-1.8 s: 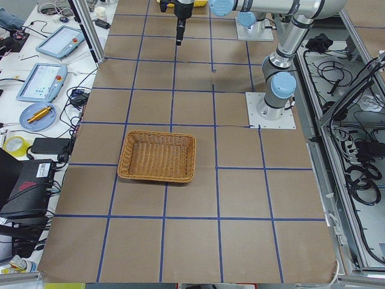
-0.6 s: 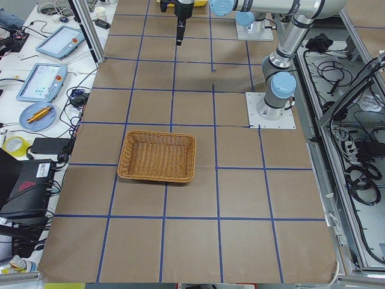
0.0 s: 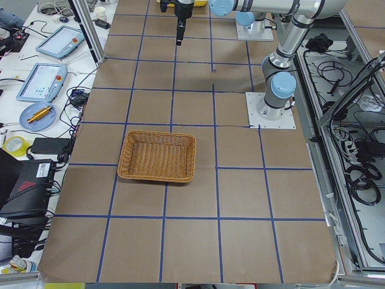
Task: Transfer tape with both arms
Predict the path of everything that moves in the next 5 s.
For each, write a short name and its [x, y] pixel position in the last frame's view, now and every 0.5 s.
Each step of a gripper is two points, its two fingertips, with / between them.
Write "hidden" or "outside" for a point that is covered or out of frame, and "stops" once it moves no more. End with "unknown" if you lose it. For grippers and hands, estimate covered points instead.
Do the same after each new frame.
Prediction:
yellow tape roll: hidden hidden [174, 10] [171, 25] [170, 46] [172, 59] stops
robot's left gripper: [179, 46]/[180, 34] [179, 46]/[180, 34] [179, 46]/[180, 34] [179, 46]/[180, 34] [178, 46]/[179, 34] [178, 46]/[179, 34] [178, 47]/[179, 34] [174, 51]/[174, 39] [165, 57]/[166, 46] [169, 61]/[170, 51] [170, 66]/[170, 56]
robot's right gripper: outside outside outside [166, 28]/[168, 26] [163, 53]/[166, 52] [166, 62]/[168, 61] [161, 48]/[171, 43] [166, 8]/[175, 1] outside outside outside

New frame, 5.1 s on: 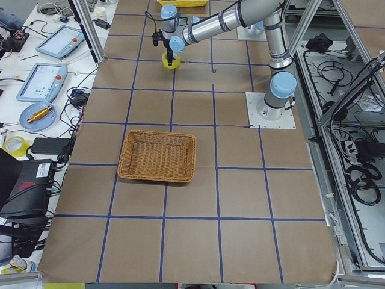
yellow tape roll: [171, 60] [171, 60] [168, 75] [165, 92] [161, 113] [157, 134] [157, 143] [156, 151] stops
robot's left gripper: [171, 67]/[170, 57] [171, 66]/[171, 63] [164, 63]/[164, 61] [157, 85]/[158, 83] [159, 125]/[160, 121] [154, 155]/[155, 151] [154, 163]/[155, 159] [146, 147]/[151, 137] [147, 105]/[154, 93] [162, 61]/[165, 50] [177, 45]/[176, 33]

